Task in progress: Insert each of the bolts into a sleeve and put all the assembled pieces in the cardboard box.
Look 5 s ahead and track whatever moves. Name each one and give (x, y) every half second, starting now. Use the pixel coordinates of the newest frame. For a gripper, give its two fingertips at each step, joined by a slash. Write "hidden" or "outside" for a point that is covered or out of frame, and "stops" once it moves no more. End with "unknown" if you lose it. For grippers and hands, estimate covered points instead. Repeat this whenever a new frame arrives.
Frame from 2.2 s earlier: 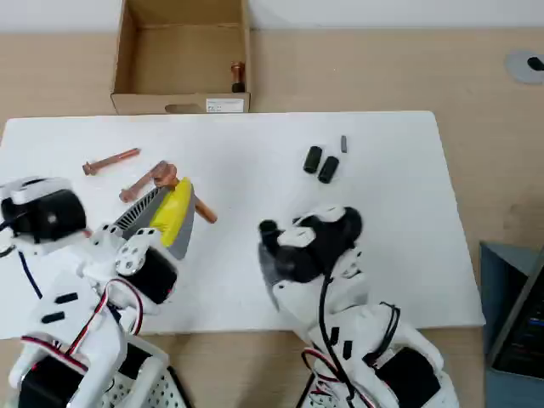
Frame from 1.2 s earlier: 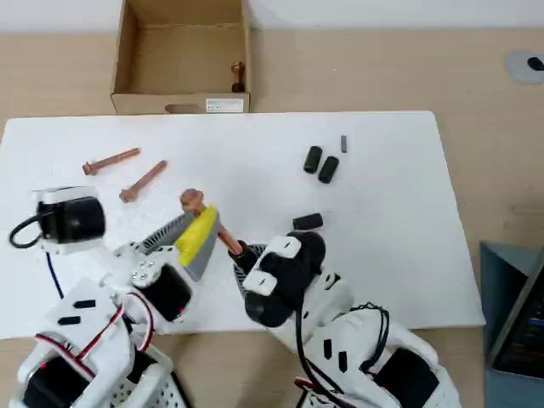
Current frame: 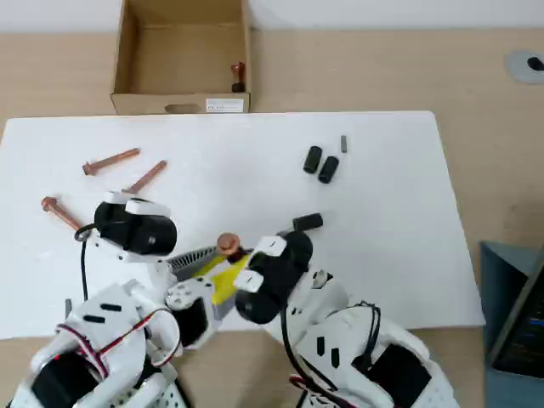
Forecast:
copper bolt: (238, 253) (243, 255) (261, 246) (308, 217) (311, 140) (275, 79) (241, 67) (222, 80) (212, 94) stops
black sleeve: (242, 258) (249, 257) (254, 252) hidden hidden hidden hidden hidden hidden hidden hidden
left gripper: (222, 247)/(249, 256) (198, 232)/(232, 240) (178, 225)/(184, 227) (136, 220)/(143, 220) (142, 226)/(148, 227) (143, 229)/(149, 229) (143, 229)/(149, 229) (143, 229)/(149, 229) (143, 229)/(149, 229) (140, 229)/(146, 230) (138, 229)/(144, 229)
right gripper: (236, 269)/(253, 250) (238, 267)/(257, 248) (253, 259)/(273, 243) (296, 231)/(318, 219) (299, 150)/(321, 139) (266, 87)/(285, 76) (234, 76)/(250, 63) (217, 89)/(231, 75) (209, 102)/(220, 87) (209, 102)/(226, 80) (210, 101)/(230, 80)

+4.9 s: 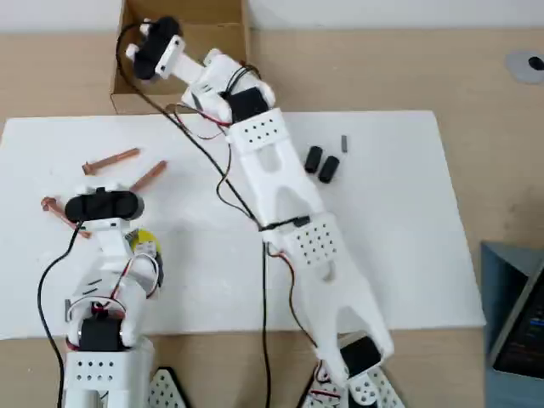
black sleeve: (328, 169) (328, 169) hidden hidden (328, 169) hidden hidden hidden (344, 176) hidden hidden
right gripper: (209, 101)/(229, 80) (212, 101)/(236, 82) (242, 100)/(270, 87) (285, 122)/(316, 116) (297, 151)/(335, 148) (295, 159)/(336, 157) (297, 160)/(331, 160) (299, 162)/(326, 162) (302, 161)/(323, 162) (305, 149)/(326, 149) (315, 116)/(335, 115)

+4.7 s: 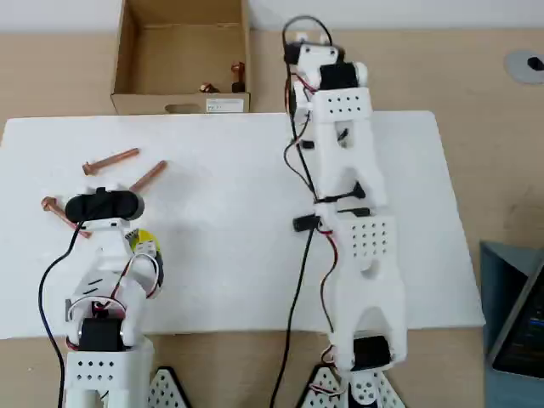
left gripper: (138, 229)/(144, 229) (138, 229)/(144, 229) (136, 229)/(142, 230) (124, 229)/(130, 230) (107, 220)/(114, 219) (71, 207)/(82, 201) (57, 209)/(71, 199) (51, 216)/(67, 200) (48, 221)/(65, 202) (52, 221)/(66, 206) (55, 212)/(65, 202)
right gripper: (307, 144)/(327, 144) (320, 97)/(341, 95) (360, 128)/(382, 130) (394, 180)/(416, 183) (392, 212)/(415, 215) (390, 214)/(413, 217) stops

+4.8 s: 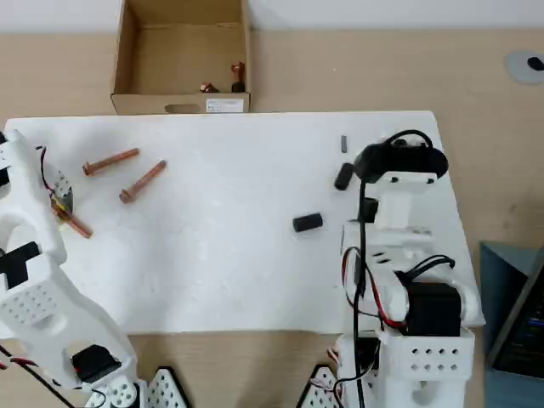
copper bolt: (67, 217) (61, 201) (65, 179) (121, 206) (122, 202) (165, 204) (203, 218) (206, 215) (212, 222) (218, 229) hidden
left gripper: (58, 220)/(68, 209) (51, 200)/(61, 191) (52, 176)/(63, 167) (110, 195)/(121, 189) (115, 200)/(129, 194) (153, 200)/(170, 194) (184, 209)/(204, 203) (188, 206)/(208, 201) (197, 215)/(218, 210) (201, 220)/(226, 218) (195, 206)/(230, 212)
right gripper: (387, 215)/(410, 216) (388, 213)/(411, 214) (389, 212)/(412, 213) (381, 216)/(404, 217) (344, 223)/(367, 217) (267, 241)/(287, 227) (232, 257)/(249, 240) (228, 254)/(245, 237) stops

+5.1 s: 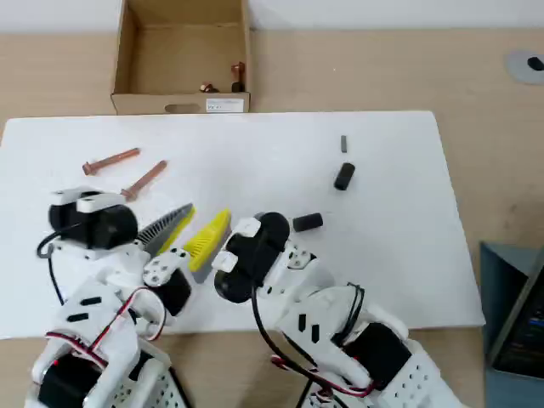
copper bolt: hidden hidden hidden hidden (246, 48) hidden hidden hidden (204, 107) stops
left gripper: (192, 204)/(228, 209) (170, 215)/(193, 218) (148, 226)/(157, 227) (142, 227)/(148, 228) (142, 227)/(148, 228) (142, 227)/(148, 228) (142, 227)/(148, 228) (142, 227)/(148, 228) (140, 227)/(146, 228) stops
right gripper: (226, 256)/(243, 237) (262, 213)/(281, 199) (298, 171)/(320, 161) (282, 92)/(303, 82) (251, 67)/(270, 56) (227, 79)/(242, 65) (216, 103)/(227, 87) (216, 106)/(228, 86) (224, 106)/(239, 80) (244, 103)/(262, 77) (271, 122)/(291, 95)

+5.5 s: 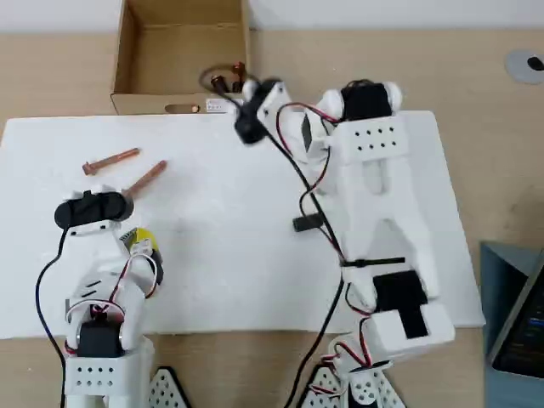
left gripper: (136, 227)/(142, 228) (136, 227)/(142, 228) (136, 227)/(142, 228) (136, 227)/(142, 228) (136, 227)/(142, 228) (136, 227)/(142, 228) (136, 229)/(142, 229) (136, 231)/(142, 232) (127, 222)/(134, 223) (121, 185)/(128, 183) (85, 170)/(96, 161)
right gripper: (306, 166)/(323, 135) (306, 198)/(316, 166) (307, 230)/(310, 197) (307, 239)/(306, 209) (308, 232)/(305, 213) (306, 228)/(303, 209) (318, 217)/(325, 202) (338, 216)/(359, 207) (389, 215)/(411, 212) stops

